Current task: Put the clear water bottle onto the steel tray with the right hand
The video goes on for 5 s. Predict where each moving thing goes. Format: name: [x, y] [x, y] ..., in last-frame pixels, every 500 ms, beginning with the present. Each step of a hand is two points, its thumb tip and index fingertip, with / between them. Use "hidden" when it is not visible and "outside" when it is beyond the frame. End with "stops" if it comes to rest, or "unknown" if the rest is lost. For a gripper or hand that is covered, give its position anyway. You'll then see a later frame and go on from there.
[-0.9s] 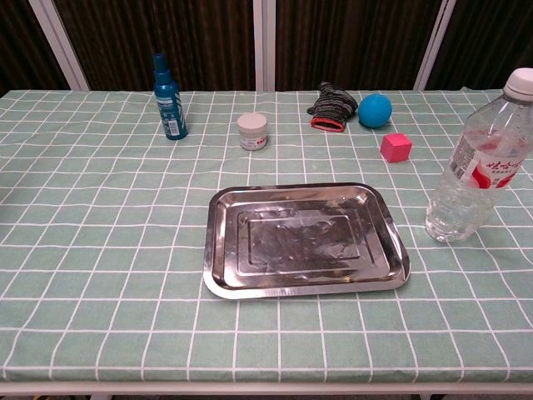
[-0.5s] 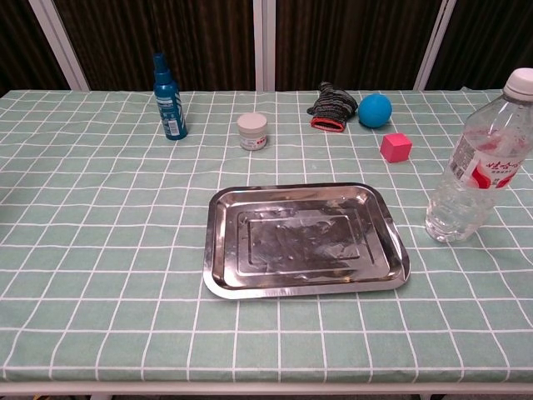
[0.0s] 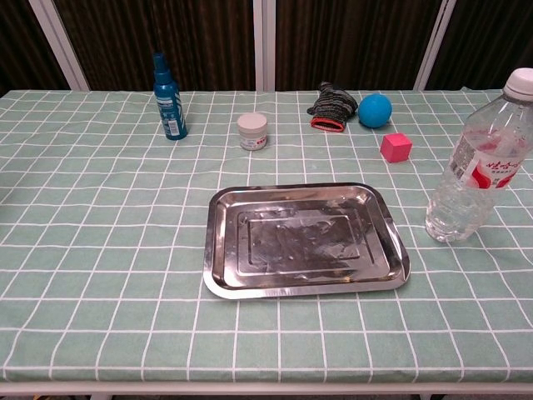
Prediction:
clear water bottle: [482, 163] [482, 163] [482, 163] [478, 151] [483, 50] [481, 51] [451, 66] [462, 87] [439, 80] [452, 85] [380, 127]
right robot hand: outside outside [478, 191]/[451, 141] [446, 181]/[430, 167] [456, 68]/[439, 61] [452, 73]/[442, 60] [416, 85]/[403, 82] [427, 108]/[417, 102] [404, 101]/[394, 93] [415, 105]/[405, 97] [344, 153]/[338, 136]

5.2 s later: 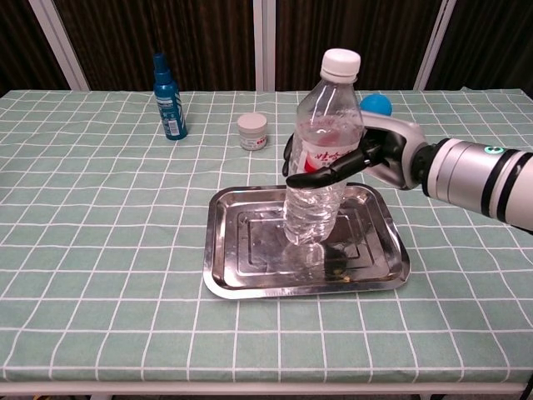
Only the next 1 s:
clear water bottle: [323, 152] [323, 177] [321, 177]
right robot hand: [286, 181]/[285, 159] [304, 220]/[277, 166] [438, 192]/[386, 102]

